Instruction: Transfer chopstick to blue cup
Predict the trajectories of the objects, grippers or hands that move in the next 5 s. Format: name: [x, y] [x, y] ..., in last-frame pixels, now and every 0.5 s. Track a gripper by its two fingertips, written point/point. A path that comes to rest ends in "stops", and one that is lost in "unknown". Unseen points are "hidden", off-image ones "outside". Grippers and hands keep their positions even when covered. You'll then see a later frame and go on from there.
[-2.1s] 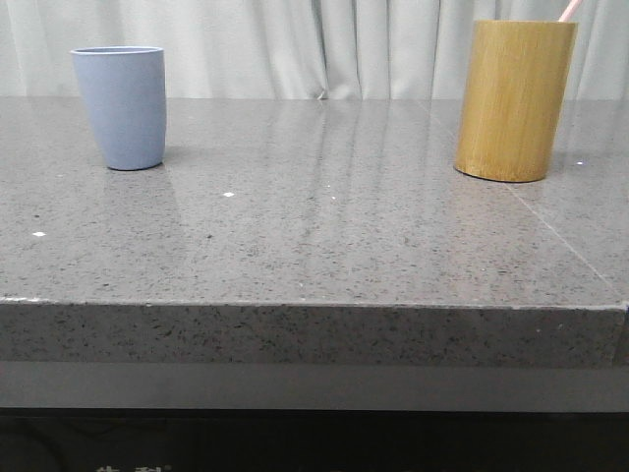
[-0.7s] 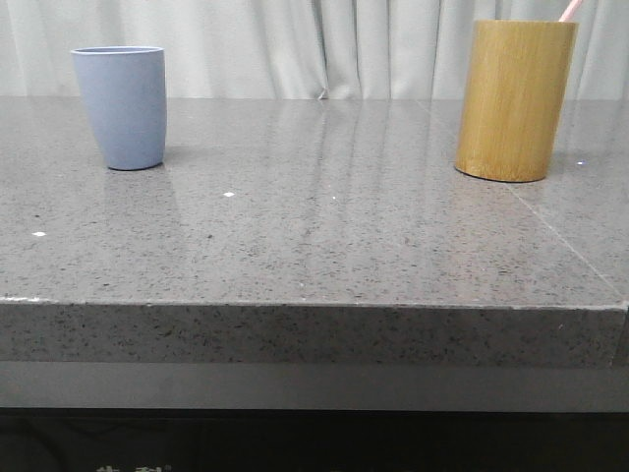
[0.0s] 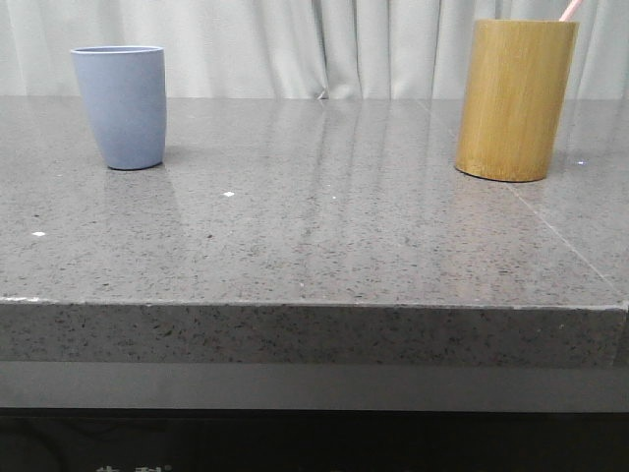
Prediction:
blue cup: [122, 106] [122, 106] [122, 106] [122, 106] [121, 106] [141, 98] [242, 74] [344, 89] [342, 104] [344, 111] [344, 111]
black gripper: outside outside outside [34, 17]/[107, 22] [56, 68]/[100, 68] [94, 64]/[107, 64] [197, 37]/[209, 36] [301, 56]/[314, 56] [299, 70]/[316, 70] [294, 61]/[325, 61] [283, 11]/[334, 10]

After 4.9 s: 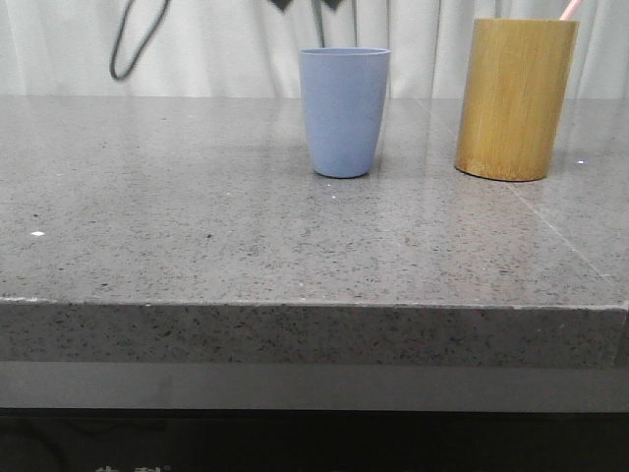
pink chopstick: [545, 51] [545, 51] [545, 51] [545, 51] [544, 47] [539, 36] [534, 25] hidden hidden [344, 20] [354, 36]

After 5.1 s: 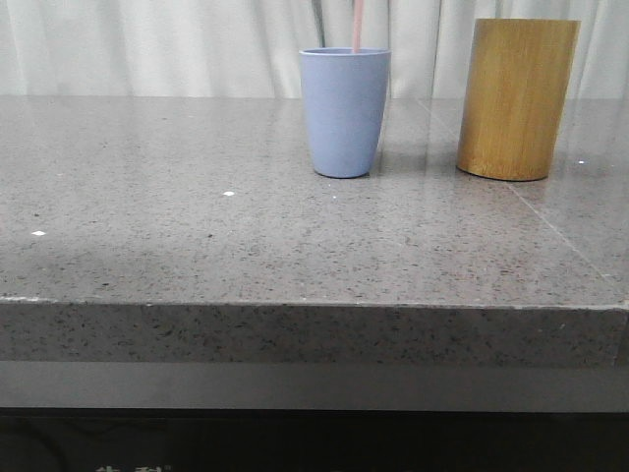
pink chopstick: [357, 41] [379, 51] stops

